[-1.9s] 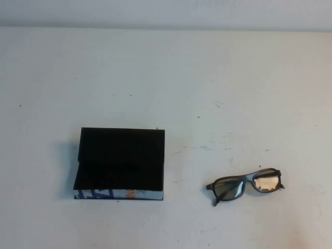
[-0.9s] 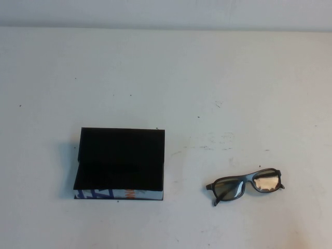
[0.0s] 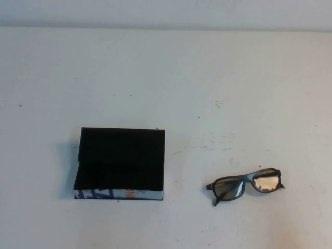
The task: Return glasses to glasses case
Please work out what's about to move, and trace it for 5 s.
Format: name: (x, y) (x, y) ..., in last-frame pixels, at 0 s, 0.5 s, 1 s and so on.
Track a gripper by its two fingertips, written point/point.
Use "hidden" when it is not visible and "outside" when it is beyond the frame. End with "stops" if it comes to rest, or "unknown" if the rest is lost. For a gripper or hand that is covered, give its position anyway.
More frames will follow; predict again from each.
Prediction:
dark-framed glasses: (245, 186) (245, 186) (245, 186) (245, 186) (245, 186) (245, 186) (245, 186) (245, 186) (245, 187) (248, 188) (198, 167)
robot's right gripper: outside outside (330, 219)/(330, 219) (286, 209)/(286, 209) (248, 186)/(248, 184) (255, 189)/(249, 170) (246, 188)/(240, 171) (248, 192)/(242, 176) (249, 191)/(244, 180) (251, 191)/(250, 189) (201, 164)/(201, 163)

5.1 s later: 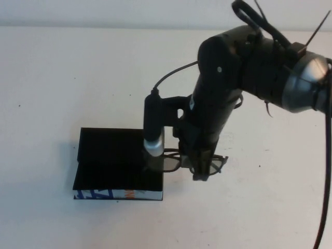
dark-framed glasses: (186, 161) (143, 170) (125, 172) (122, 170) (122, 174) (123, 177) stops
robot's right gripper: (187, 163)/(186, 162) (128, 173)/(128, 172) (123, 176)/(124, 175) (121, 171)/(121, 170) (121, 177)/(121, 176) (121, 181)/(122, 180) (119, 184)/(119, 177) (127, 178)/(128, 163) (148, 140)/(151, 134) (164, 163)/(164, 163) (162, 171)/(162, 171)

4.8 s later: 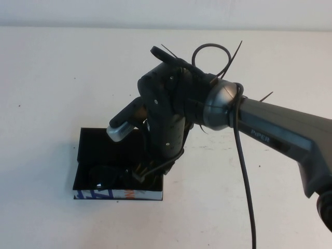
robot's left gripper: outside outside outside outside outside (39, 209)/(39, 209) (100, 203)/(100, 203) (108, 202)/(108, 202) stops
robot's right gripper: (163, 169)/(163, 169) (161, 171)/(161, 171) (158, 144)/(158, 144) (159, 142)/(159, 142) (169, 134)/(169, 134) (166, 119)/(166, 119) (155, 109)/(155, 109) (150, 107)/(150, 107) (142, 121)/(142, 121) (144, 131)/(144, 131) (132, 128)/(132, 128)

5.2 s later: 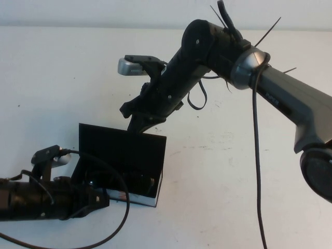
black glasses case: (119, 165) (116, 179) stops
robot's left gripper: (108, 201)/(108, 201) (101, 204)/(101, 204) (73, 171)/(73, 171) outside outside outside outside outside outside outside outside
robot's right gripper: (132, 132)/(132, 132) (123, 171)/(123, 171) (127, 188)/(127, 188) (138, 153)/(138, 153) (213, 153)/(213, 153) (266, 207)/(266, 207) (296, 199)/(296, 199) outside outside stops

